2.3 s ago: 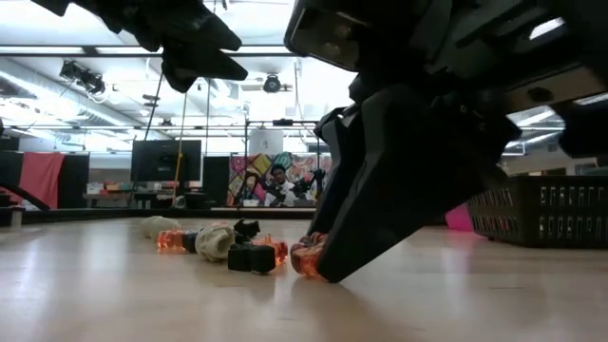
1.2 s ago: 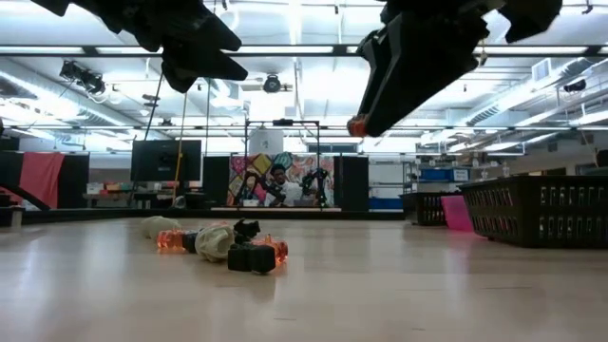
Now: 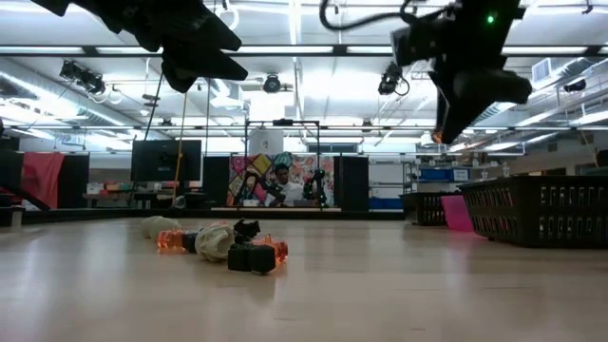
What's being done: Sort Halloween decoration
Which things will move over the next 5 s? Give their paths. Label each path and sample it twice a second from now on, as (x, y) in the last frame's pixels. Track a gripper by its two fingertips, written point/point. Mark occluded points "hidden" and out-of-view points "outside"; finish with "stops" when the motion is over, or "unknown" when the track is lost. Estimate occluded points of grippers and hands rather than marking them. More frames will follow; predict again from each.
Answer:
translucent orange pumpkin: (439, 136) (460, 161) hidden hidden hidden hidden hidden hidden hidden hidden hidden
small black spider: (247, 230) (247, 230) (247, 230) (247, 230) (247, 230) (247, 230) (246, 231) (244, 232) (242, 234) (254, 226) (288, 210)
robot's right gripper: (447, 143)/(443, 135) (473, 179)/(469, 169) (476, 199)/(473, 191) (481, 211)/(478, 201) (462, 194)/(460, 184) (346, 166)/(347, 165) (275, 192)/(279, 191) (235, 216)/(241, 212) (238, 238)/(244, 234) (243, 239)/(246, 238) (299, 207)/(300, 205)

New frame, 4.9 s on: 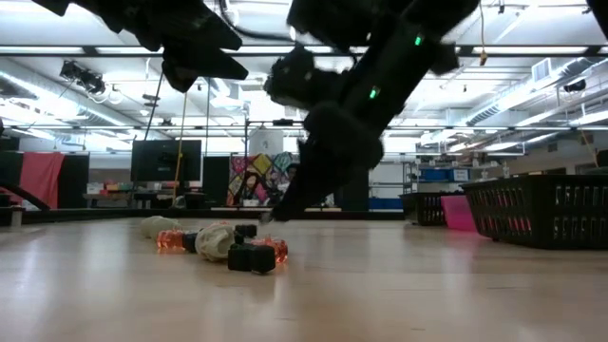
small black spider: (270, 217) (362, 185) (454, 152) hidden hidden hidden hidden hidden hidden hidden hidden
cream toy skull: (216, 242) (216, 242) (216, 242) (216, 242) (216, 242) (216, 242) (216, 242) (216, 242) (216, 242) (213, 242) (199, 242)
robot's left gripper: (244, 70)/(240, 48) (244, 70)/(240, 49) (245, 71)/(243, 51) (250, 64)/(249, 44) (254, 67)/(256, 49) (256, 71)/(258, 54) stops
robot's right gripper: (280, 218)/(281, 216) (376, 162)/(374, 161) (480, 129)/(478, 129) (536, 161)/(531, 159) (581, 200)/(574, 197) (540, 214)/(535, 212) (530, 186)/(521, 187) (378, 100)/(376, 106) (281, 153)/(281, 156) (195, 172)/(199, 176) (191, 234)/(197, 221)

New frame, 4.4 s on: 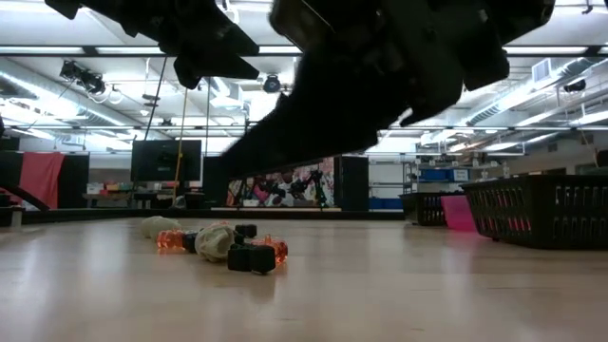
translucent orange pumpkin: (269, 251) (270, 251) (270, 251) (282, 250) (300, 249) (315, 248) stops
cream toy skull: (216, 242) (202, 242) (188, 241) (202, 239) (234, 235) (268, 224) (310, 188) (350, 158) (390, 140) hidden hidden
black toy coffin: (252, 258) (250, 259) (249, 259) (249, 258) (250, 256) (237, 262) stops
robot's right gripper: (218, 169)/(219, 175) (189, 232)/(196, 218) (188, 269)/(194, 251) (190, 277)/(195, 263) (211, 262)/(213, 252) (271, 238)/(269, 228) (304, 197)/(302, 189) (365, 162)/(364, 153) (402, 143)/(402, 132) (428, 163)/(428, 151) (443, 173)/(443, 161)

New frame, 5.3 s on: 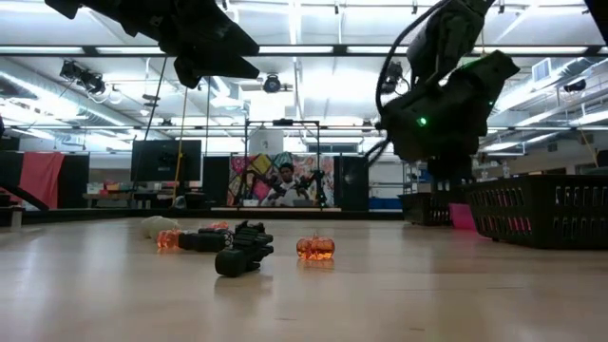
robot's right gripper: (440, 178)/(439, 167) (431, 151)/(433, 142) (433, 169)/(437, 165) (436, 176)/(442, 174) (430, 175)/(436, 175) (429, 176)/(435, 175) (432, 189)/(439, 188) (427, 192)/(436, 190) (382, 154)/(387, 159) (321, 141)/(322, 150) (268, 177)/(270, 183)

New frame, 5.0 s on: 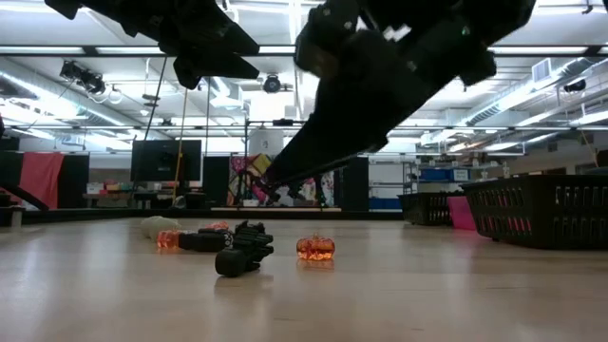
small black spider: (249, 231) (249, 231) (249, 231) (280, 199) (323, 138) (406, 97) (527, 137) hidden hidden hidden hidden
robot's right gripper: (268, 177)/(270, 183) (244, 215)/(250, 212) (246, 245)/(250, 240) (273, 236)/(273, 234) (330, 135)/(329, 136) (413, 82)/(410, 84) (548, 129)/(543, 131) outside/(606, 197) (559, 145)/(547, 152) (458, 115)/(447, 125) (342, 160)/(330, 161)

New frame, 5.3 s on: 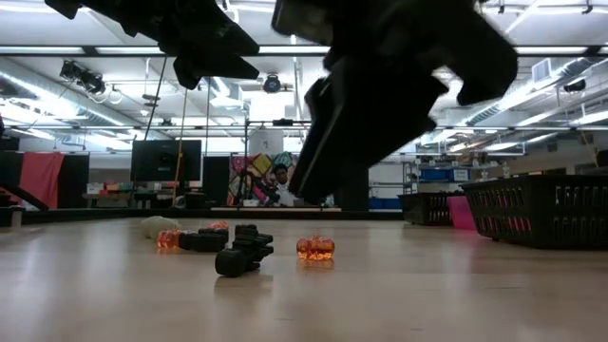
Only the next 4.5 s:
translucent orange pumpkin: (315, 248) (315, 248) (331, 247) (359, 223) hidden hidden hidden hidden hidden hidden
robot's right gripper: (306, 199)/(295, 193) (314, 265)/(302, 251) (316, 260)/(310, 253) (343, 220)/(335, 215) (384, 152)/(378, 149) (437, 143)/(433, 139) (463, 162)/(461, 159) (519, 178)/(519, 175) (582, 167)/(574, 162) (603, 191)/(586, 186)

